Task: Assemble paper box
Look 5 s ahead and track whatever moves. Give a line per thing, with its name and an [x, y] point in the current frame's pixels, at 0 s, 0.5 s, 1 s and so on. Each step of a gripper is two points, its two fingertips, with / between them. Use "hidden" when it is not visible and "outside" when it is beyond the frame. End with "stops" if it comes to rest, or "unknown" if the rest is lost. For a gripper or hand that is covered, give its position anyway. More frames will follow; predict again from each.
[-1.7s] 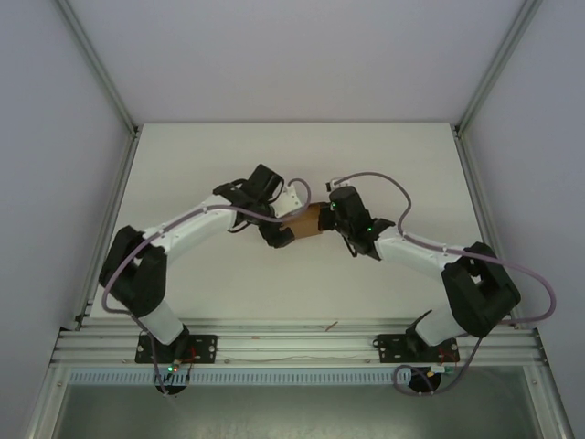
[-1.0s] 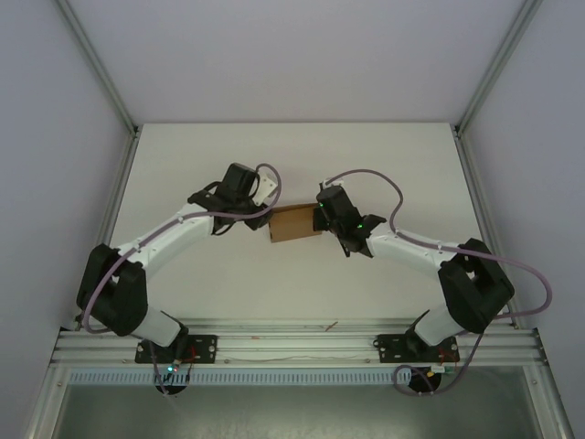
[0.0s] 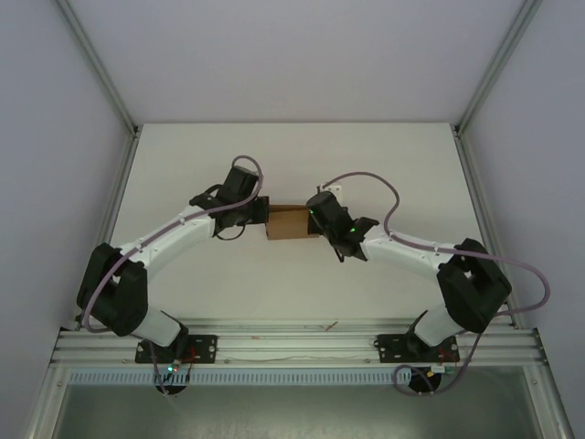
robot's left gripper: [269, 210]/[269, 210] [270, 209]/[271, 209] [270, 212]/[270, 212] [270, 215]/[270, 215] [269, 216]/[270, 216] [271, 216]/[272, 216] [265, 223]/[278, 226] [252, 210]/[280, 210] [255, 221]/[273, 216] [263, 222]/[271, 218] [265, 225]/[270, 223]
robot's right gripper: [314, 213]/[314, 213] [314, 213]/[314, 213] [314, 214]/[314, 214] [313, 215]/[316, 214] [306, 210]/[322, 205] [312, 201]/[326, 199] [311, 205]/[324, 204] [310, 208]/[322, 208] [309, 210]/[320, 209] [309, 215]/[319, 214] [309, 218]/[317, 217]

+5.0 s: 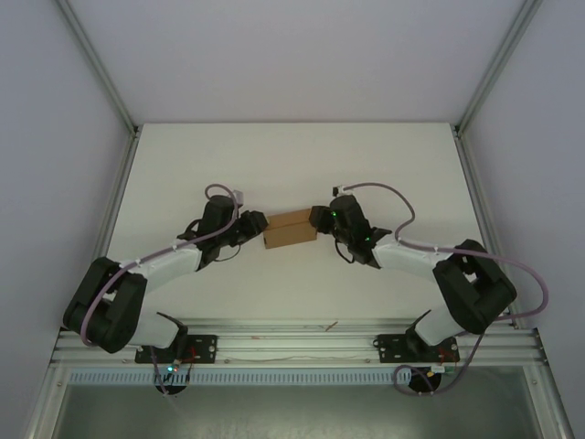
robot's left gripper: [265, 225]/[270, 223] [260, 226]/[272, 221] [255, 232]/[266, 227] [265, 228]/[265, 228] [260, 222]/[270, 219] [227, 187]/[257, 181] [201, 205]/[233, 197] [194, 209]/[226, 201] [191, 212]/[223, 203] [187, 210]/[220, 201] [151, 220]/[184, 209]
robot's right gripper: [309, 218]/[317, 217] [309, 217]/[314, 216] [308, 216]/[314, 215] [309, 217]/[314, 216] [308, 214]/[315, 213] [287, 218]/[306, 192] [292, 237]/[284, 208] [287, 232]/[283, 218] [299, 232]/[294, 208] [301, 245]/[300, 210] [388, 205]/[422, 200]

